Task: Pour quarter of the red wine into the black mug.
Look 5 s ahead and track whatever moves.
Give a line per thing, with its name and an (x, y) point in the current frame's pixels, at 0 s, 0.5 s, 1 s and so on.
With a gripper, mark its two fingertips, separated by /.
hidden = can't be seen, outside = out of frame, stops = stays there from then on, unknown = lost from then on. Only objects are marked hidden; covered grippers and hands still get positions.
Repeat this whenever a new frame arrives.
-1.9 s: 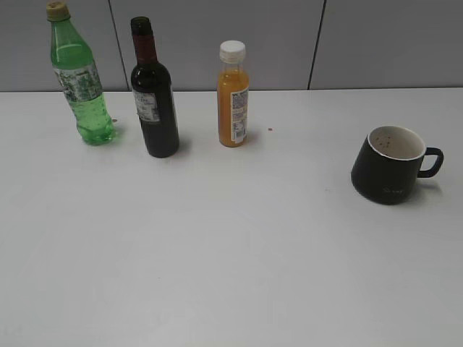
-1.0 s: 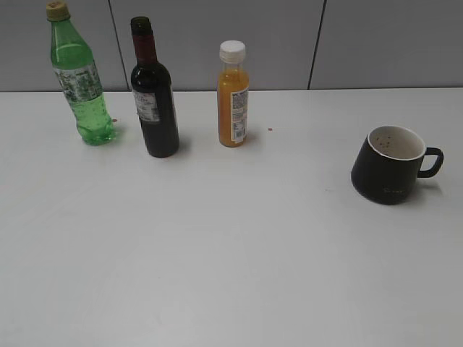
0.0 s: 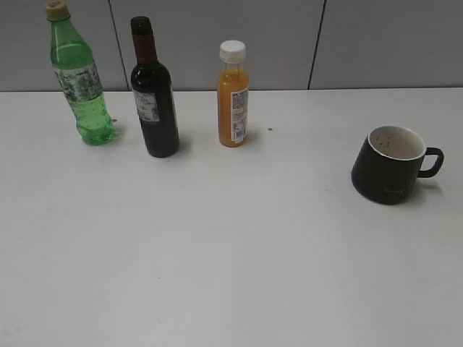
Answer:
robot's right gripper: outside outside (438, 185)/outside (451, 177)/outside (449, 173)/outside (448, 173)/outside (441, 169)/outside (438, 165)/outside (435, 163)/outside (435, 157)/outside (428, 160)/(462, 155)

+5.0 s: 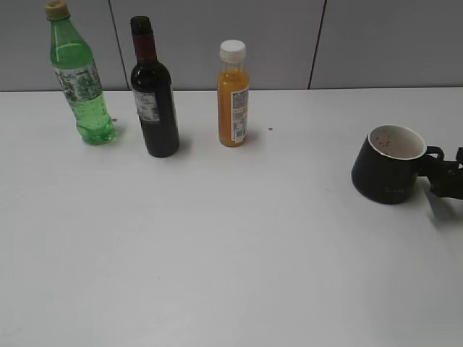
black mug: (391, 164) (391, 164) (389, 164) (398, 165) (385, 170) (324, 164) (250, 173) (240, 192) (235, 203) (235, 211) (231, 212)
robot's right gripper: (428, 159)/(462, 155) (425, 156)/(458, 151) (413, 152)/(445, 147) (426, 151)/(430, 150) (414, 150)/(418, 149) (328, 126)/(330, 124) (242, 141)/(243, 138) (231, 162)/(232, 159) (228, 170)/(229, 167) (226, 171)/(227, 168) (224, 179)/(227, 168)

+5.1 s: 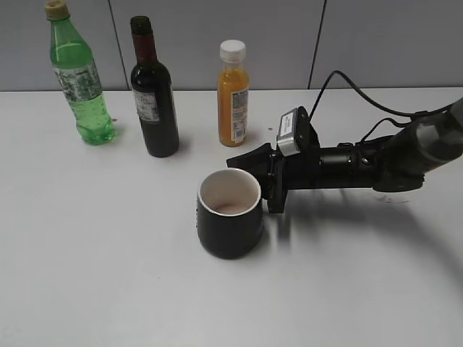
robot's right gripper: (224, 179)/(227, 167) (254, 182)/(256, 170) (282, 161)/(284, 151) (315, 103)/(336, 91) (378, 72)/(413, 67) (429, 96)/outside outside outside outside outside outside

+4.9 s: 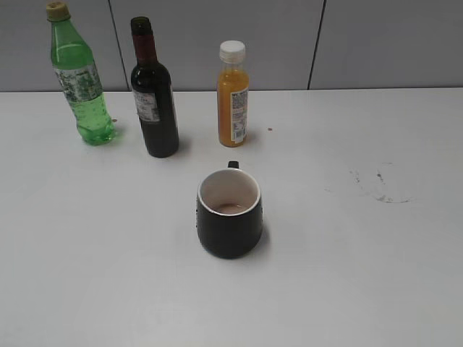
robot's left gripper: outside outside outside outside outside outside outside outside outside (31, 33)/(79, 45) (88, 90)/(130, 106)

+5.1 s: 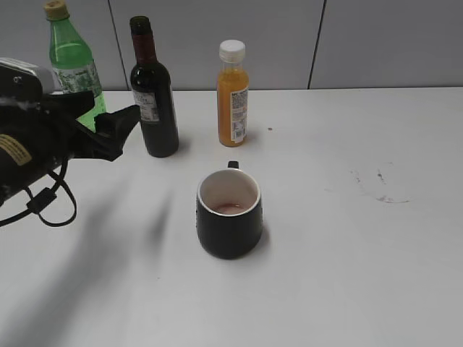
red wine bottle: (153, 95) (153, 95) (153, 95) (155, 93) (160, 90) (159, 90) (156, 91) (148, 93) (112, 90) (87, 99) (90, 111)
robot's left gripper: (90, 96)/(133, 113) (118, 96)/(161, 107) (132, 102)/(172, 110) (137, 106)/(176, 113) (145, 94)/(183, 100) (148, 95)/(184, 101) (154, 93)/(183, 98) (144, 91)/(175, 97) (102, 90)/(138, 98) (74, 102)/(118, 110) (77, 119)/(122, 128)

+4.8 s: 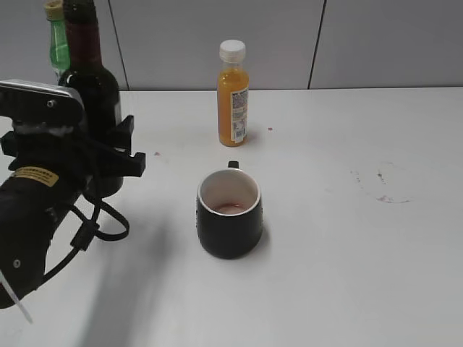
red wine bottle: (91, 109) (86, 116) (77, 118) (87, 125) (99, 134) (100, 139) (100, 144) (103, 153) (106, 157) (104, 157) (102, 158)
robot's left gripper: (78, 114)/(123, 124) (70, 122)/(117, 131) (61, 126)/(108, 134) (65, 124)/(110, 142) (71, 125)/(110, 153) (74, 122)/(105, 157) (79, 120)/(102, 158) (88, 127)/(101, 166) (97, 128)/(103, 167) stops

